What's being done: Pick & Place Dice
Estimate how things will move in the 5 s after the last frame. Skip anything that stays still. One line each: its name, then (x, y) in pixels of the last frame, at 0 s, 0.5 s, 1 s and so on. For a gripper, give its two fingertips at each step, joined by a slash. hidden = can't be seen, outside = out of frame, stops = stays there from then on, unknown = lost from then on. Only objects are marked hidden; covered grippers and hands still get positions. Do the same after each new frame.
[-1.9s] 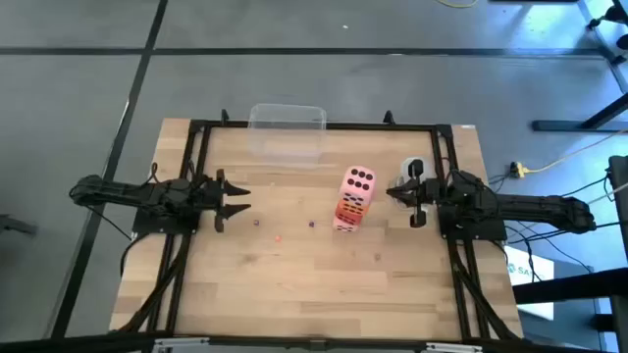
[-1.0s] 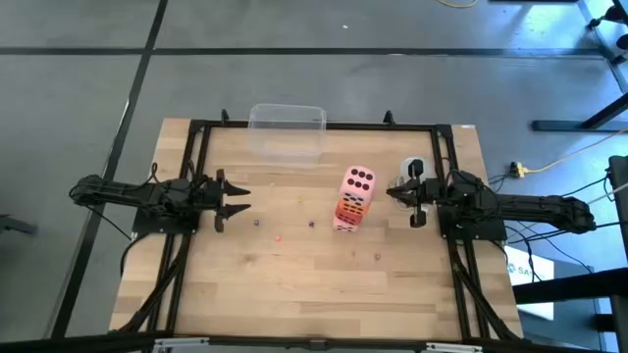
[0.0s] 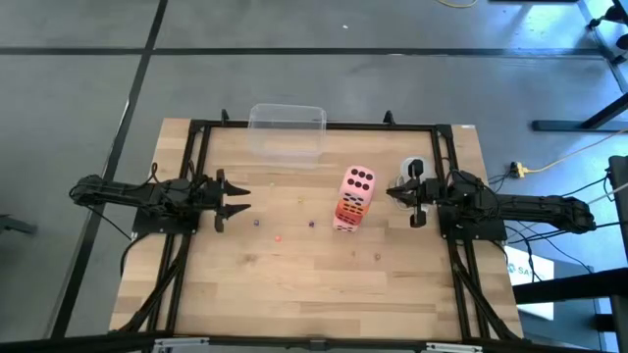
robot's left gripper: (251, 194)/(252, 206) (251, 194)/(252, 206) (251, 192)/(252, 204) (248, 182)/(247, 191) (240, 163)/(239, 166) (239, 162)/(239, 166) (239, 162)/(239, 165) (239, 162)/(239, 166) (238, 160)/(237, 165) (254, 161)/(258, 172) (264, 159)/(270, 168)
robot's right gripper: (386, 192)/(386, 190) (386, 192)/(386, 190) (386, 192)/(386, 190) (386, 191)/(386, 190) (401, 175)/(400, 175) (402, 178)/(401, 177) (402, 170)/(402, 168) (424, 141)/(424, 137) (414, 140)/(418, 122) (403, 155)/(404, 134) (392, 160)/(391, 136)

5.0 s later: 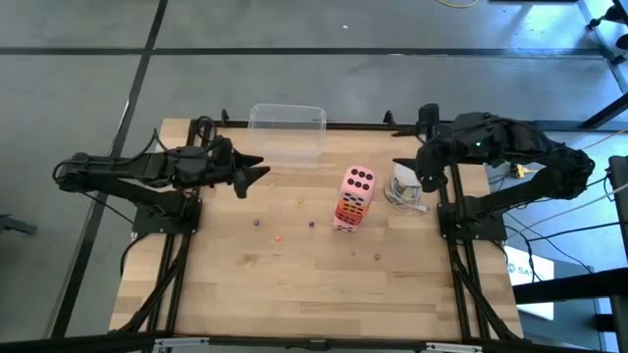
robot's left gripper: (264, 159)/(270, 168) (289, 158)/(293, 162) (314, 167)/(316, 167) (325, 169)/(327, 170) (333, 172)/(337, 174) (333, 172)/(337, 174) (338, 176)/(341, 178) (345, 181)/(347, 182) stops
robot's right gripper: (392, 160)/(391, 136) (386, 170)/(381, 149) (383, 181)/(375, 165) (381, 189)/(370, 171) (374, 197)/(361, 182) (372, 194)/(359, 179) (372, 194)/(359, 179) (369, 196)/(357, 182) (365, 190)/(359, 182) (365, 190)/(361, 181) (364, 186)/(361, 177)

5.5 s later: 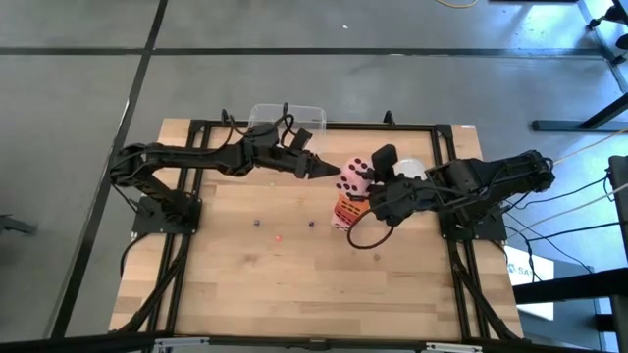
large pink die: (355, 178) (355, 175) (351, 166) (343, 159) (334, 159) (332, 159) (331, 162) (329, 166) (326, 171) stops
robot's left gripper: (339, 175)/(339, 177) (337, 172)/(336, 173) (313, 154)/(312, 161) (304, 168)/(302, 187) (293, 153)/(294, 186) (309, 151)/(306, 183) (315, 153)/(311, 183) (327, 160)/(320, 185) (327, 163)/(321, 185) (324, 169)/(322, 181) (321, 169)/(321, 179)
robot's right gripper: (363, 182)/(362, 173) (364, 179)/(363, 170) (361, 170)/(362, 160) (352, 162)/(355, 152) (345, 164)/(348, 155) (344, 162)/(347, 154) (342, 166)/(345, 157) (339, 170)/(342, 162) (336, 178)/(338, 170) (333, 182)/(334, 174) (333, 186)/(335, 171)

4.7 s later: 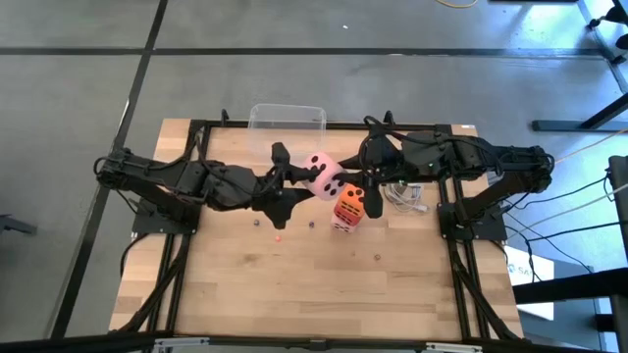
large pink die: (324, 176) (326, 175) (326, 166) (321, 158) (310, 139) (295, 119) (279, 124) (277, 142) (276, 150) stops
robot's left gripper: (323, 169)/(322, 180) (321, 169)/(320, 179) (314, 161)/(315, 170) (309, 158)/(310, 165) (296, 141)/(298, 147) (281, 112)/(283, 115) (272, 122)/(273, 125) (272, 139)/(272, 141) (272, 142)/(272, 144) (272, 142)/(272, 144) (268, 135)/(270, 148)
robot's right gripper: (333, 182)/(334, 174) (332, 191)/(335, 168) (334, 184)/(339, 157) (336, 182)/(342, 155) (349, 174)/(355, 148) (363, 178)/(368, 154) (367, 187)/(372, 163) stops

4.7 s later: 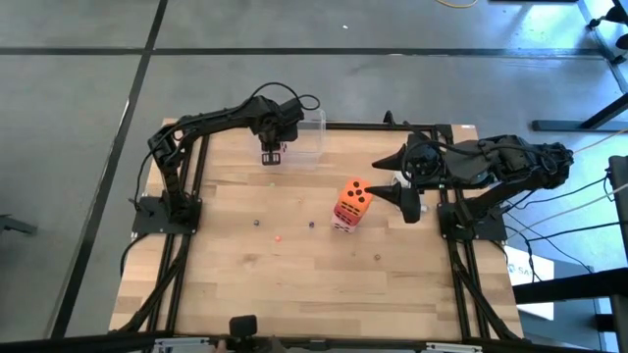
robot's left gripper: (272, 140)/(272, 145) (264, 133)/(267, 150) (280, 126)/(285, 142) (293, 135)/(295, 151) (303, 169)/(305, 183) (306, 175)/(310, 187) (306, 172)/(311, 184) (306, 170)/(311, 182) (301, 167)/(305, 179) stops
robot's right gripper: (367, 189)/(372, 166) (368, 190)/(373, 166) (369, 187)/(376, 163) (390, 180)/(402, 157) (386, 190)/(394, 165) (376, 207)/(369, 189) (371, 206)/(364, 186) (372, 215)/(359, 188) (368, 212)/(354, 189) (365, 207)/(351, 184) (361, 210)/(351, 189)

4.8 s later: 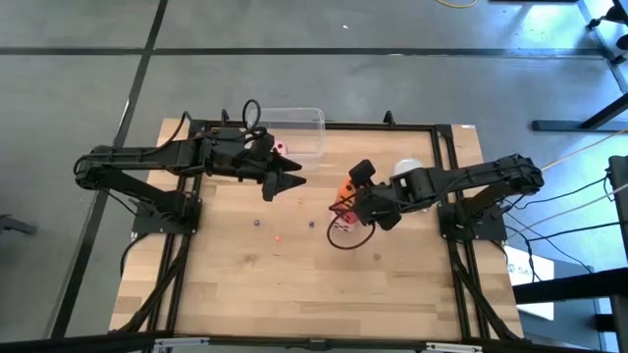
large orange die: (352, 195) (350, 197) (349, 199) (348, 201) (348, 197) (352, 188) (353, 180) (352, 175) (346, 184) (339, 197) (334, 202)
robot's left gripper: (301, 167)/(305, 179) (301, 167)/(305, 180) (301, 167)/(305, 180) (301, 167)/(305, 180) (302, 170)/(304, 183) (298, 165)/(298, 184) (302, 168)/(301, 198) (318, 159)/(318, 198) (335, 167)/(333, 204) (338, 182)/(335, 207) (334, 191)/(334, 208)
robot's right gripper: (365, 207)/(352, 187) (359, 210)/(351, 192) (357, 215)/(352, 199) (355, 214)/(351, 199) (354, 207)/(353, 195) (362, 187)/(366, 176) (372, 169)/(376, 162) (364, 177)/(366, 170) (359, 185)/(361, 177) (349, 194)/(350, 186) (339, 197)/(340, 190)

